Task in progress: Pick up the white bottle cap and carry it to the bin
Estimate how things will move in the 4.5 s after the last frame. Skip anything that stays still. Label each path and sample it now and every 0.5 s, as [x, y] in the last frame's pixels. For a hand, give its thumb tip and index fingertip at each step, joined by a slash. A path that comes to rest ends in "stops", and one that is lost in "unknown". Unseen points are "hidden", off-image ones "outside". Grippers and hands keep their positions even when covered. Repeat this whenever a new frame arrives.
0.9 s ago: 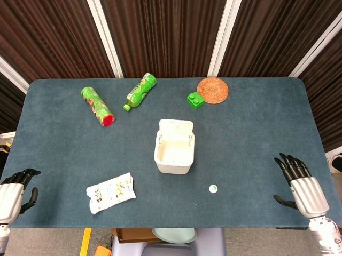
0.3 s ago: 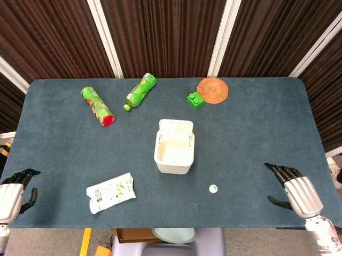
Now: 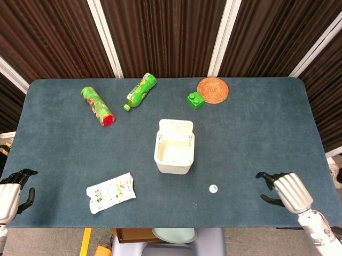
white bottle cap: [213, 189] [213, 189] [213, 189] [213, 189] [213, 189] [214, 185] [212, 174] [199, 155] [184, 150] hidden
left hand: [33, 188]/[37, 172] [30, 188]/[36, 172] [27, 187]/[32, 171] [24, 186]/[28, 171] [23, 186]/[27, 171] [23, 186]/[28, 171] [26, 186]/[31, 172] stops
right hand: [261, 196]/[256, 177] [240, 195]/[233, 179] [224, 192]/[216, 178] [216, 193]/[209, 180] [214, 194]/[208, 183] [214, 190]/[210, 180] [212, 180]/[209, 169] [198, 162]/[196, 150] [189, 156]/[185, 142] [208, 158]/[203, 132]

